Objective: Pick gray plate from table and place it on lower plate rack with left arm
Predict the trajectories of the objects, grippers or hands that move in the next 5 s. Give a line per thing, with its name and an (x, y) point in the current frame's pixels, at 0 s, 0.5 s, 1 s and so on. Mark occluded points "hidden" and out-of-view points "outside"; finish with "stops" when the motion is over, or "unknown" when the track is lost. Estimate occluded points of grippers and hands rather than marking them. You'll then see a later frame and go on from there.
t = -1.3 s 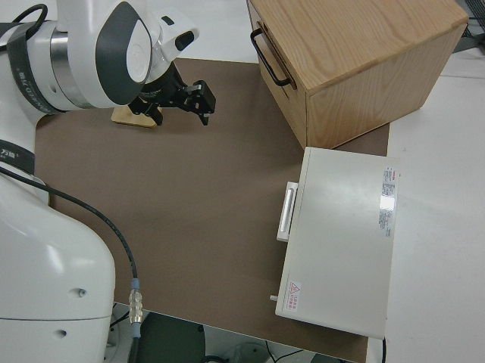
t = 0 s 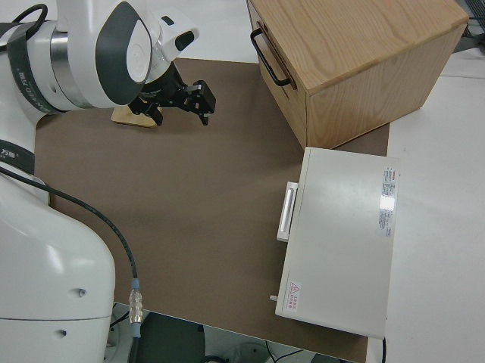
gray plate: (18, 200) (18, 200) (18, 200) (18, 200) (18, 200) (18, 200) (18, 199) (18, 198) (19, 193) (21, 186) hidden

